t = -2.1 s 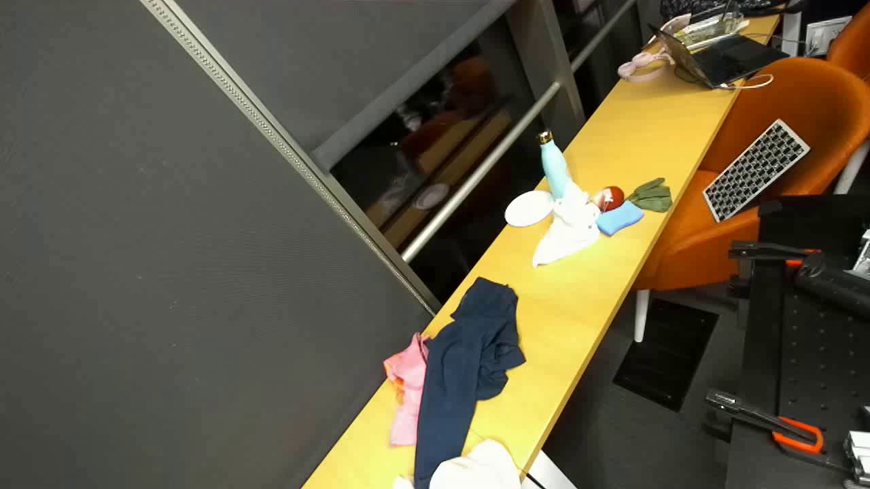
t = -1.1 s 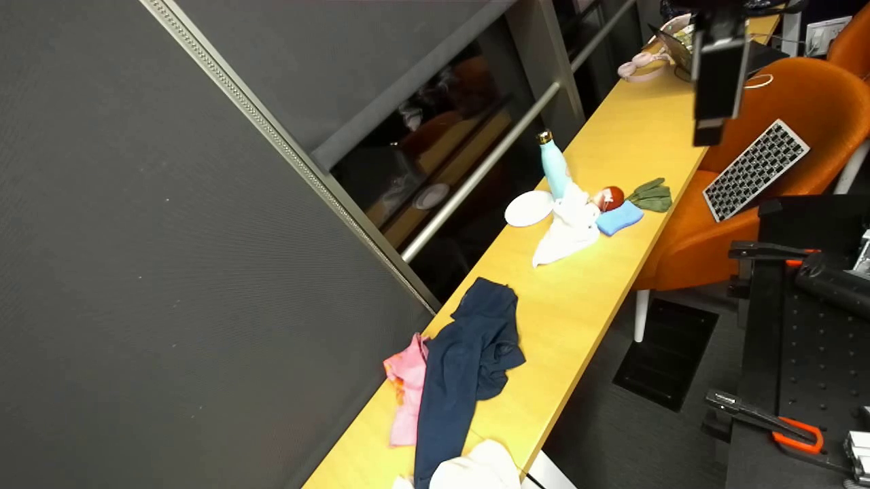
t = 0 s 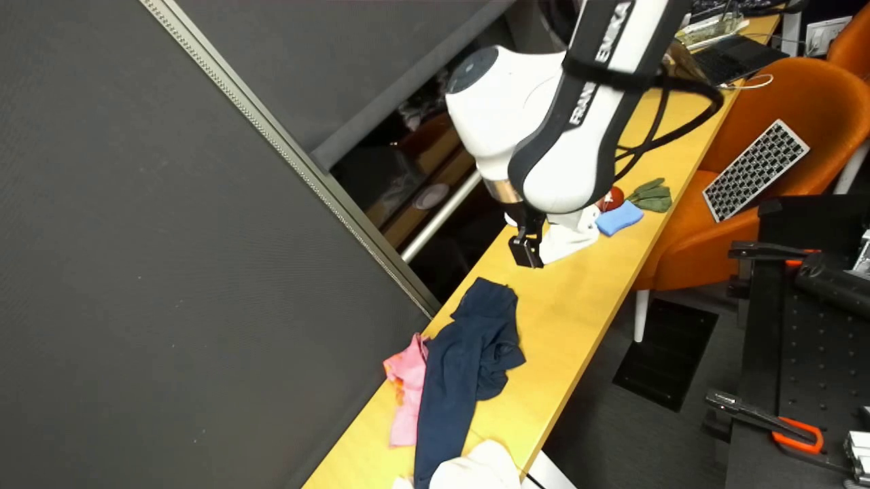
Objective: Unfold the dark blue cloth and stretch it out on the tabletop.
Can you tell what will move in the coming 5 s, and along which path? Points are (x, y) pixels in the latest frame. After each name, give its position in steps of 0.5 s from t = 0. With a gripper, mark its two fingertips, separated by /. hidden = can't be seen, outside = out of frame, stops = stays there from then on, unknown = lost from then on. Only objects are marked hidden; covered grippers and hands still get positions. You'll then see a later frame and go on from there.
gripper: (555, 222)/(540, 261) (538, 274)/(527, 312) (529, 293)/(521, 329) (518, 301)/(515, 337) (511, 318)/(510, 354) (507, 321)/(508, 353) (511, 332)/(511, 345) (514, 337)/(514, 337) (515, 336)/(515, 337) (536, 343)/(536, 343) (520, 347)/(520, 348)

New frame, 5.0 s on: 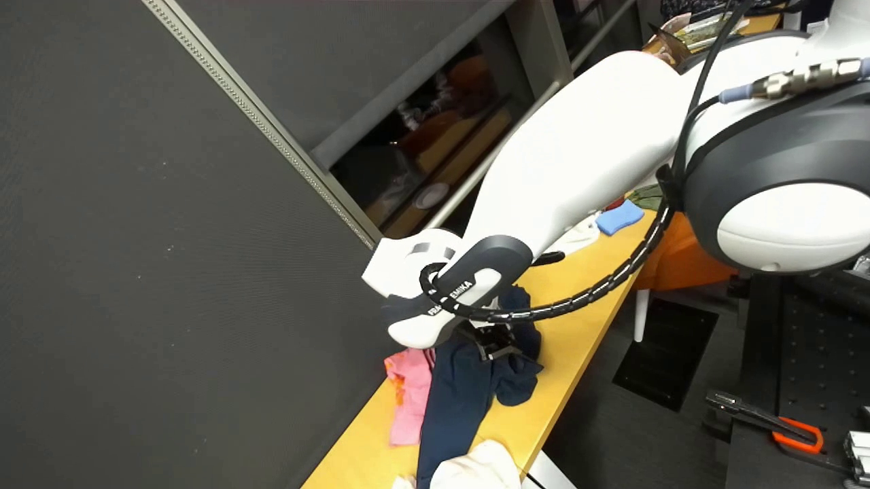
gripper: (520, 347)/(520, 348) (513, 398)/(513, 399) (515, 403)/(515, 414) (519, 326)/(516, 356) (530, 275)/(524, 308) (531, 274)/(522, 307) (534, 275)/(524, 308) (542, 282)/(532, 313) (540, 292)/(529, 323) (548, 297)/(537, 327) (553, 304)/(548, 317)

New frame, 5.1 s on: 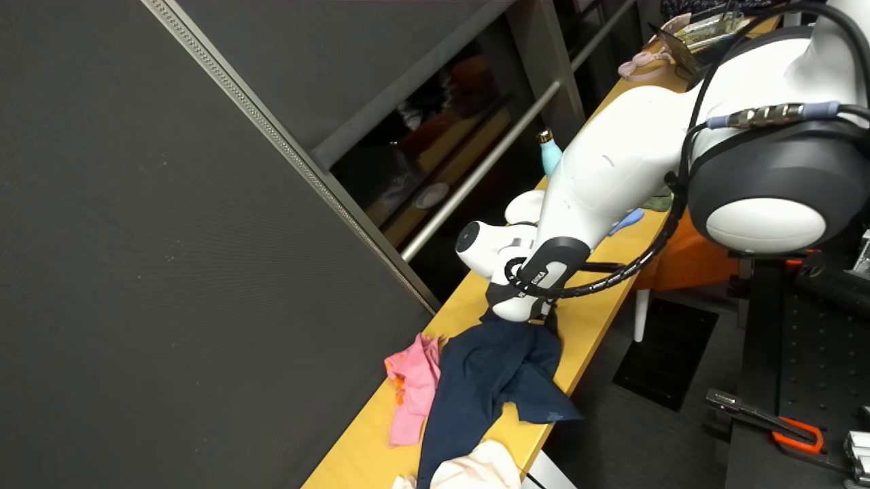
dark blue cloth: (493, 376) (505, 360) (521, 337) (530, 328) stops
gripper: (553, 305)/(550, 315) (567, 294)/(566, 297) (571, 254)/(570, 258) (568, 224)/(567, 236) (548, 225)/(544, 255) (540, 266)/(537, 301) (585, 292)/(583, 328) (597, 298)/(596, 334) (590, 309)/(589, 339) (586, 314)/(586, 324) (576, 282)/(576, 283)

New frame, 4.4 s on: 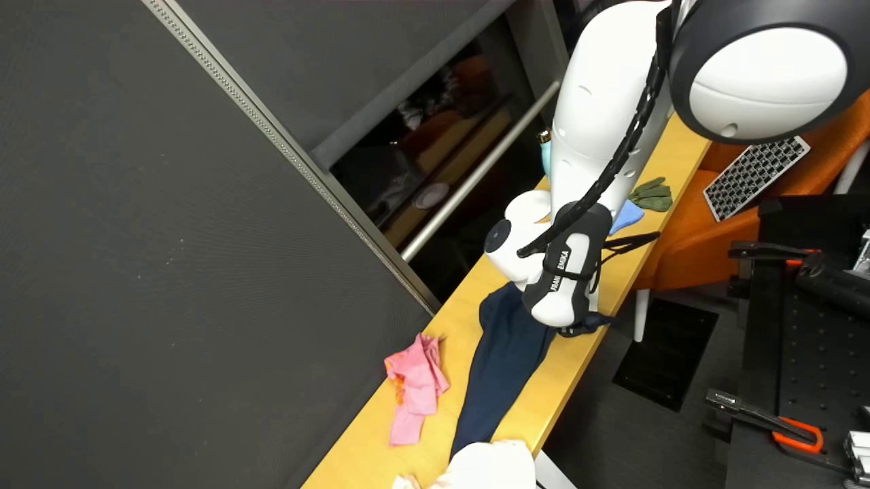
dark blue cloth: (530, 327) (526, 328) (523, 329) (532, 333) (541, 337) (549, 342) (557, 348) stops
gripper: (586, 315)/(586, 329) (580, 289)/(580, 291) (562, 276)/(562, 278) (569, 307)/(569, 309) (602, 309)/(602, 311) (618, 291)/(621, 305) (582, 264)/(583, 297) (566, 281)/(563, 316) (557, 285)/(550, 318) (558, 292)/(548, 324) (556, 278)/(544, 309)

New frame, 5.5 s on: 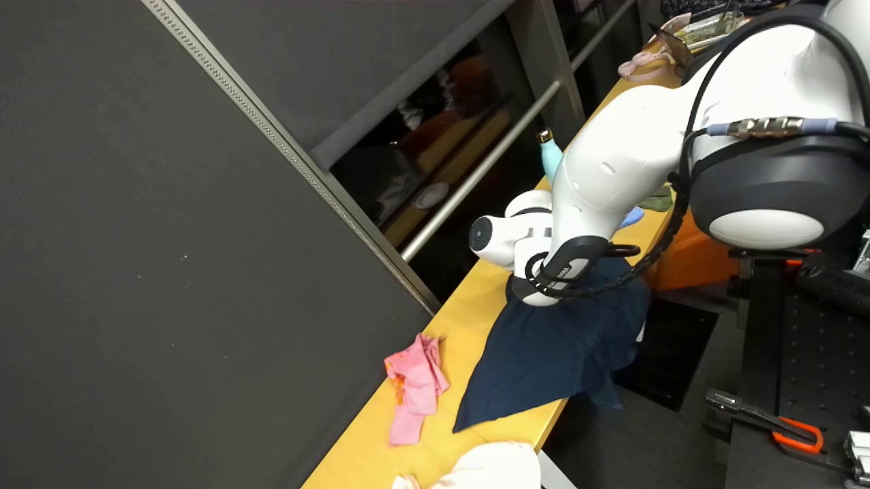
dark blue cloth: (557, 337) (565, 318) (564, 319) (564, 319) (564, 319) (564, 319) (564, 319) (564, 319) (563, 320) stops
gripper: (563, 258)/(551, 288) (567, 240)/(554, 269) (530, 250)/(515, 279) (499, 274)/(486, 303) (518, 323)/(514, 353) (552, 341)/(560, 368) (547, 336)/(558, 362) (537, 327)/(550, 354) (536, 324)/(547, 352) (530, 325)/(541, 353) (528, 330)/(538, 359)

